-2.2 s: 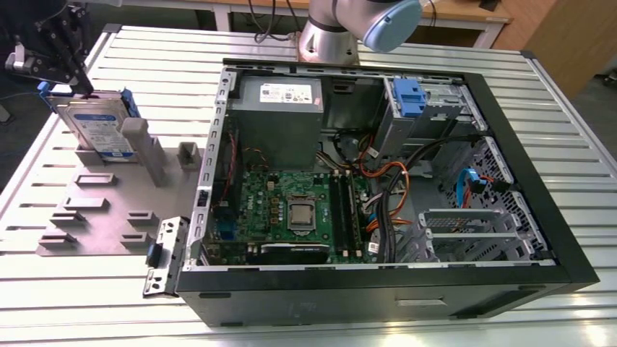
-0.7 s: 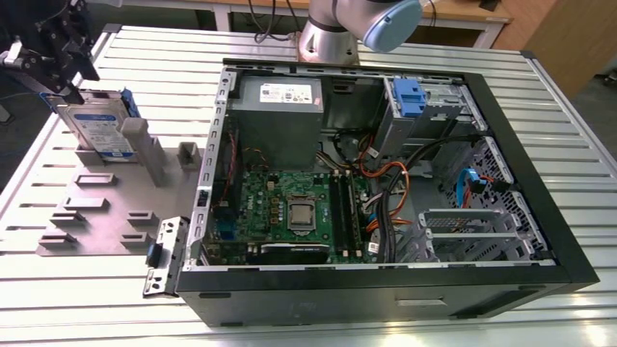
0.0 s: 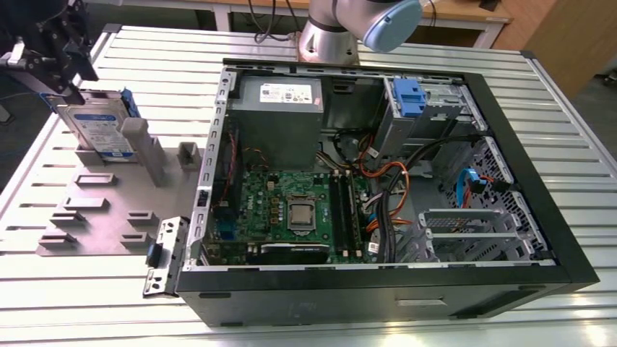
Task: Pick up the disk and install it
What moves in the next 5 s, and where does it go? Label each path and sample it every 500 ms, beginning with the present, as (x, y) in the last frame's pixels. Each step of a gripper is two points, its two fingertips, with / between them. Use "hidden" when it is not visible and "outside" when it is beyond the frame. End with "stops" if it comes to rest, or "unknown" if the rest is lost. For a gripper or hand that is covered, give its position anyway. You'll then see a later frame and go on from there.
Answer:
black robot gripper: (76, 102)/(94, 78) (78, 104)/(92, 79) (81, 106)/(93, 80) (84, 108)/(94, 83) (85, 109)/(96, 84) (87, 110)/(97, 86) (88, 111)/(98, 87) (89, 111)/(99, 89) stops

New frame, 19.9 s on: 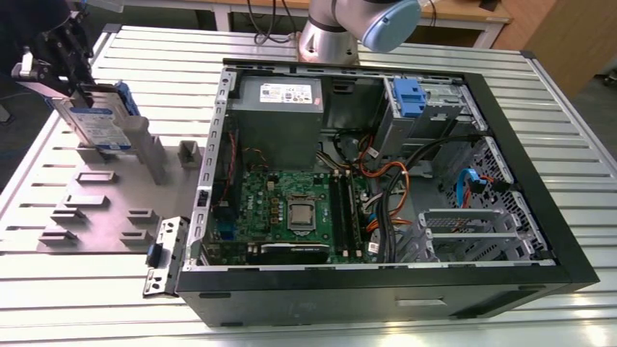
hard disk in blue caddy: (94, 117) (92, 111) (90, 107) (89, 104) (87, 101) (86, 99) (85, 96) (85, 96) (84, 94) (82, 90) (81, 86)
black robot gripper: (86, 107)/(93, 94) (82, 100)/(89, 88) (78, 95)/(86, 82) (76, 91)/(84, 79) (74, 88)/(81, 75) (71, 84)/(79, 71) (69, 81)/(77, 68) (69, 80)/(77, 68) (68, 79)/(76, 67) (65, 74)/(73, 61) (62, 68)/(69, 56)

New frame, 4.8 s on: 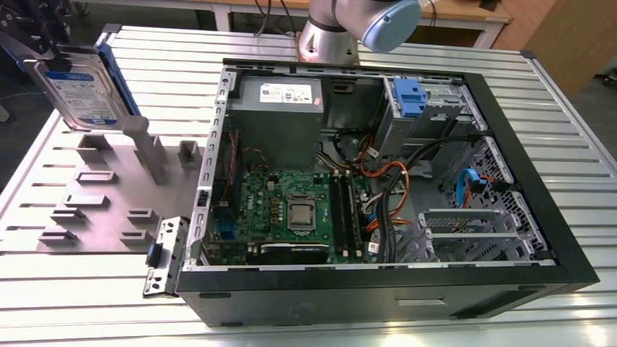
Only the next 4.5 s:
hard disk in blue caddy: (81, 88) (80, 85) (80, 84) (80, 84) (79, 83) (76, 74) (72, 63) (67, 53) (61, 43) (57, 35)
black robot gripper: (63, 70)/(70, 58) (61, 67)/(68, 54) (61, 67)/(68, 54) (60, 66)/(68, 54) (59, 64)/(67, 52) (53, 55)/(61, 42) (45, 43)/(53, 29) (36, 29)/(45, 15) (29, 17)/(37, 4) (22, 8)/(31, 1)

